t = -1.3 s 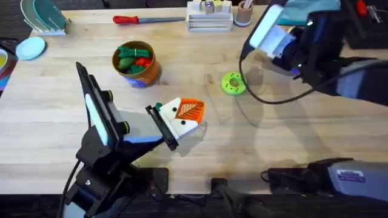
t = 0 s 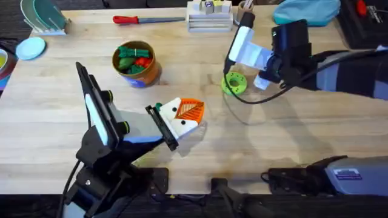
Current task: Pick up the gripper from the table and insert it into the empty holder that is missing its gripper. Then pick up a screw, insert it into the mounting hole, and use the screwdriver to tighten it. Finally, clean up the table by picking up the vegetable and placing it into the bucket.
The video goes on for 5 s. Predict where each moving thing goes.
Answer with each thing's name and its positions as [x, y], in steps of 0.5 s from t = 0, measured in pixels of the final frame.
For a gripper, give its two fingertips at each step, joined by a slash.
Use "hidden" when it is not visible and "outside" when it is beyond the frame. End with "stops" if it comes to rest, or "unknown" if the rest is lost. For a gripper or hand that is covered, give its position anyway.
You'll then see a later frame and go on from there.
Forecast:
green toy cucumber: [163, 115] [163, 115] [163, 115] [163, 115] [163, 115] [163, 115] [163, 115] [163, 115] [151, 94] [132, 59] [130, 61]
left gripper: [202, 102]/[204, 104] [179, 93]/[196, 99] [156, 84]/[187, 93] [144, 91]/[188, 94] [139, 110]/[182, 99] [141, 119]/[181, 105] [148, 119]/[176, 109] [156, 119]/[172, 114] [147, 97]/[158, 93] [126, 61]/[138, 56] [121, 64]/[142, 57]
right gripper: [256, 71]/[257, 68] [245, 61]/[247, 59] [235, 52]/[236, 49] stops

